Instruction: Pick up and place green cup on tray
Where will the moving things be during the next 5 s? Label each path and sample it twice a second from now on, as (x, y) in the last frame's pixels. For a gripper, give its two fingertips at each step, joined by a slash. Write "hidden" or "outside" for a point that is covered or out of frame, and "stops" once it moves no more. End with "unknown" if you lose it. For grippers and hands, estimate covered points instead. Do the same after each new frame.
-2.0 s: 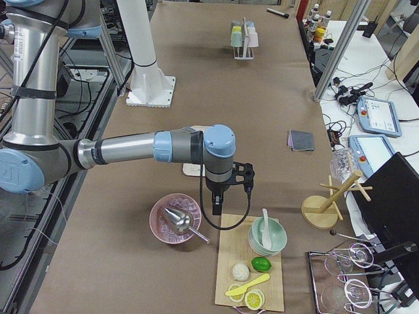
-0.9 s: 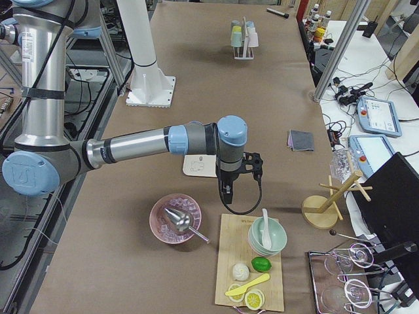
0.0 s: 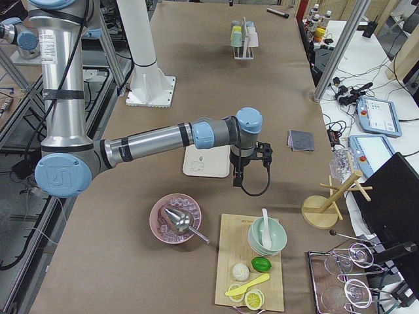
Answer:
robot's left gripper: (231, 5)/(230, 9) (232, 16)/(232, 21) (231, 24)/(231, 30) (225, 27)/(223, 33) (219, 28)/(216, 34) (219, 23)/(215, 31) (224, 13)/(217, 25) (227, 7)/(220, 19) (225, 10)/(220, 17) stops
robot's right gripper: (236, 167)/(236, 186) (234, 163)/(233, 181) (228, 170)/(226, 188) (222, 168)/(218, 185) (215, 169)/(212, 185) (212, 170)/(210, 185) (209, 170)/(207, 184) (207, 173)/(206, 184) (207, 176)/(206, 185) (206, 175)/(205, 182) (206, 177)/(205, 180)

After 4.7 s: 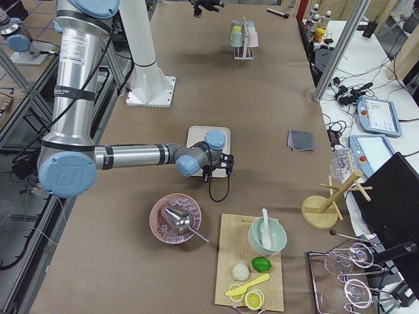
cream rectangular tray: (208, 151) (208, 152) (209, 152) (210, 147) (212, 142) (214, 137) (221, 125) (226, 114) (228, 103) (230, 93) (227, 91)
robot's left gripper: (224, 9)/(219, 14) (222, 13)/(219, 14) (220, 20)/(218, 19) (219, 33)/(218, 31) (219, 38)/(219, 36) (223, 41)/(221, 39) (226, 40)/(225, 38) (230, 40)/(228, 37) (234, 42)/(232, 39) (237, 43)/(234, 41) (237, 44)/(235, 41)
robot's right gripper: (206, 175)/(205, 181) (206, 177)/(205, 181) (205, 178)/(205, 180) (206, 177)/(205, 178) (206, 169)/(206, 170) (212, 159)/(212, 160) (219, 149)/(219, 150) (226, 135)/(226, 136) (230, 124)/(230, 125) (232, 113)/(232, 114) (229, 105)/(229, 106)

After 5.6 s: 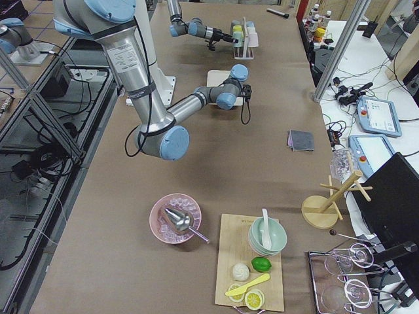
pale green cup: (238, 39) (238, 39) (238, 38) (237, 35) (237, 32) (237, 28) (236, 22) (234, 24) (231, 27) (228, 36) (229, 45)
robot's left gripper: (238, 44)/(236, 41) (238, 44)/(236, 41) (238, 43)/(236, 41) (238, 41)/(236, 39) (237, 38)/(235, 36) (236, 32)/(235, 31) (236, 26)/(234, 26) (235, 25)/(233, 27) (232, 28)/(229, 34) (230, 33)/(226, 42) (229, 43)/(224, 53)
robot's right gripper: (225, 106)/(225, 107) (225, 107)/(225, 107) (226, 104)/(225, 110) (230, 99)/(230, 112) (235, 109)/(234, 123) (242, 121)/(241, 137) (241, 137)/(240, 154) (230, 145)/(229, 163) (226, 155)/(228, 173) (226, 159)/(228, 177) (221, 166)/(223, 185)

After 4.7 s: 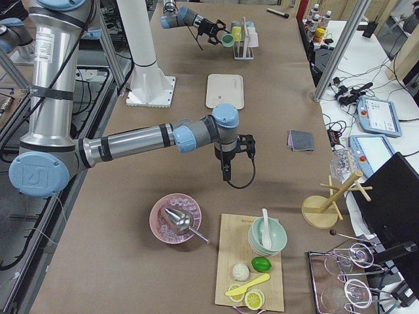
pale green cup: (227, 40) (231, 50) (234, 61) (237, 71) (236, 77) (236, 83) stops
robot's left gripper: (230, 37)/(225, 47) (230, 51)/(224, 60) (235, 62)/(229, 71) (238, 71)/(234, 79) (239, 79)/(235, 87) (237, 82)/(233, 90) (235, 84)/(230, 92) stops
robot's right gripper: (225, 162)/(226, 180) (219, 171)/(220, 191) (215, 178)/(216, 199) (212, 185)/(214, 207) stops

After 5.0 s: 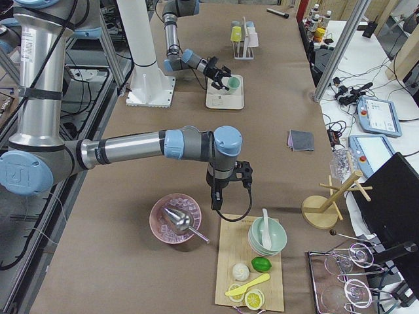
robot's left gripper: (235, 82)/(229, 92) (235, 83)/(229, 92) (234, 83)/(229, 92) (234, 82)/(229, 92) (234, 82)/(228, 92) (234, 81)/(228, 91) (234, 77)/(227, 88) (232, 75)/(225, 85) (232, 67)/(225, 77) (231, 50)/(223, 62) (228, 36)/(221, 49)

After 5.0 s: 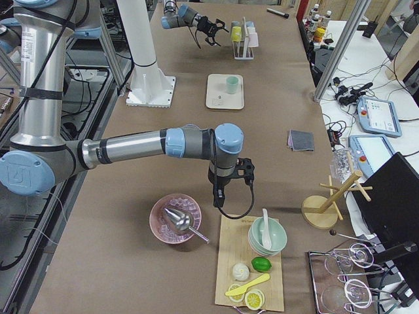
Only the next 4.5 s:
robot's left gripper: (228, 35)/(221, 48) (226, 23)/(219, 35) (225, 13)/(219, 25) (222, 4)/(217, 16) (221, 3)/(215, 13) (219, 5)/(213, 13) (216, 9)/(211, 15) (213, 18)/(208, 24) (210, 22)/(207, 28) (212, 19)/(210, 24)

